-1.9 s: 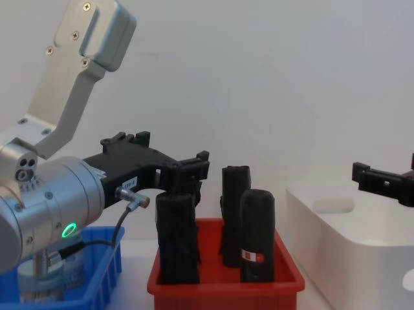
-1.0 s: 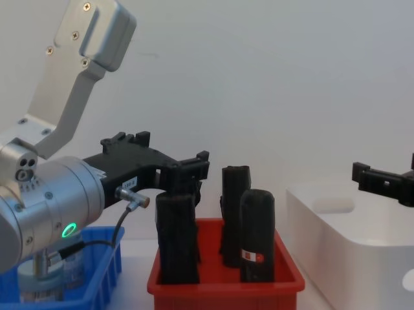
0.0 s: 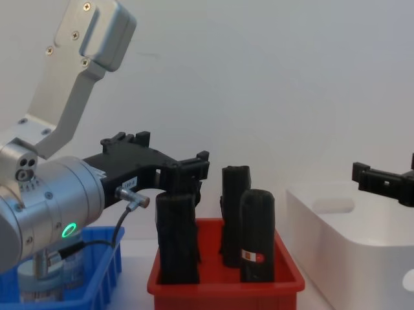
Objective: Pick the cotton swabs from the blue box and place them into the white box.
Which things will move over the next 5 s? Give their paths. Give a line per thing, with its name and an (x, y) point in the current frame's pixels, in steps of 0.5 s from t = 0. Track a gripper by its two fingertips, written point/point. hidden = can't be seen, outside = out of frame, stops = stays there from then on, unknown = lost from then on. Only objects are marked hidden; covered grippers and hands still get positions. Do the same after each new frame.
left gripper: (145, 141)/(204, 164) (145, 141)/(204, 164) (145, 141)/(204, 164) (145, 141)/(204, 164) (145, 141)/(204, 164) (145, 141)/(204, 164) (145, 141)/(204, 164) (145, 141)/(204, 164) (145, 141)/(204, 164) (138, 142)/(198, 165) (96, 157)/(159, 177)
right gripper: (356, 172)/(413, 162) (356, 172)/(413, 162) (356, 172)/(413, 162) (346, 173)/(403, 161) (324, 186)/(377, 170) (295, 199)/(347, 183) (265, 210)/(316, 195) (234, 222)/(285, 208) (231, 225)/(279, 213) (233, 226)/(271, 216) (239, 225)/(266, 216)

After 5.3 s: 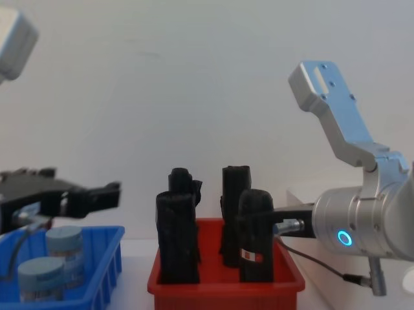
left gripper: (49, 178)/(116, 194) (21, 217)/(87, 232) (10, 239)/(74, 253) (11, 249)/(72, 262) (14, 259)/(72, 272) (17, 264)/(74, 278) (19, 265)/(76, 280) (20, 264)/(76, 278) stops

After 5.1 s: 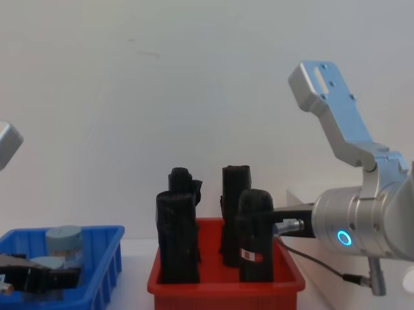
black folded umbrella with red and white label: (256, 256) (259, 241) (262, 226) (271, 199) (307, 117) (374, 49) (407, 89) (411, 120) (401, 158) (394, 187) (391, 208)
cotton swab jar with light blue lid: (43, 294) (43, 293) (44, 293) (44, 287) (42, 249) (53, 163) (86, 73) (103, 39) (119, 49) (134, 58) (148, 61)
left gripper: (21, 263)/(77, 276) (25, 264)/(75, 276) (29, 265)/(73, 275) (32, 260)/(72, 270) (32, 218)/(71, 232) (43, 133)/(81, 152) (77, 41)/(114, 65) (94, 5)/(131, 29) (110, 15)/(146, 37) (124, 25)/(159, 44) (136, 29)/(172, 45)
right gripper: (239, 225)/(266, 216) (242, 209)/(270, 202) (246, 194)/(274, 187) (255, 165)/(283, 161) (295, 83)/(325, 85) (367, 9)/(397, 14) outside (400, 89)/(413, 90) (386, 125)/(411, 124) (376, 150)/(407, 148) (371, 163)/(403, 160)

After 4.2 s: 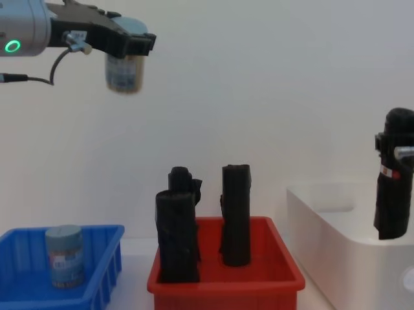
black folded umbrella with red and white label: (396, 174) (393, 195) (389, 217) (386, 239) (383, 260) (392, 260) (392, 260) (392, 260) (392, 260) hidden hidden
cotton swab jar with light blue lid: (126, 56) (140, 59) (153, 62) (165, 64) (173, 56) (187, 54) (213, 63) (234, 76) (237, 83) (231, 89) (231, 92)
left gripper: (116, 22)/(152, 43) (129, 26)/(164, 44) (141, 31)/(177, 45) (153, 33)/(187, 44) (159, 26)/(193, 35) (172, 24)/(206, 31) (198, 35)/(231, 39) (220, 47)/(252, 50) (223, 55)/(255, 58) (217, 61)/(249, 64) (216, 65)/(248, 68)
right gripper: (378, 143)/(409, 141) (374, 155)/(405, 153) (369, 168)/(401, 165) (363, 178)/(401, 174) (348, 175)/(406, 170) (325, 155)/(387, 149) (300, 145)/(359, 134) (274, 154)/(332, 129) (246, 155)/(301, 121) (236, 153)/(291, 119) (224, 153)/(279, 119)

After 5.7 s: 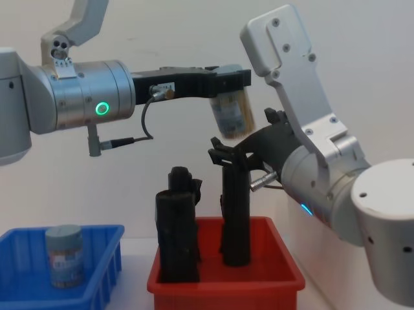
cotton swab jar with light blue lid: (232, 101) (232, 107) (232, 109) (233, 109) (237, 112) (263, 124) (319, 148) (378, 159) (408, 203) (411, 279) (411, 279)
left gripper: (216, 74)/(248, 77) (217, 79)/(248, 83) (216, 82)/(248, 85) (215, 83)/(249, 86) (211, 84)/(252, 87) stops
right gripper: (213, 149)/(269, 116) (210, 144)/(266, 113) (210, 142)/(259, 116) (214, 139)/(254, 119) (218, 141)/(258, 121) (243, 150)/(284, 134) (296, 169)/(339, 162) (350, 175)/(392, 175) (379, 158)/(413, 161) (384, 145)/(413, 149) (386, 140)/(413, 144)

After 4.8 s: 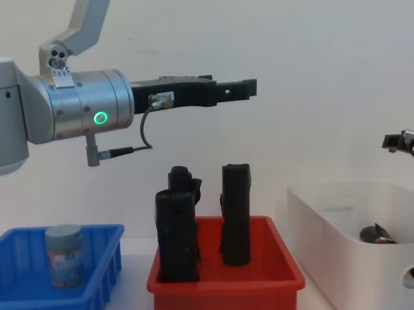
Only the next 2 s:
right gripper: (387, 142)/(413, 146) (385, 138)/(413, 142) (378, 131)/(413, 135) (374, 127)/(413, 131) (373, 126)/(413, 130)

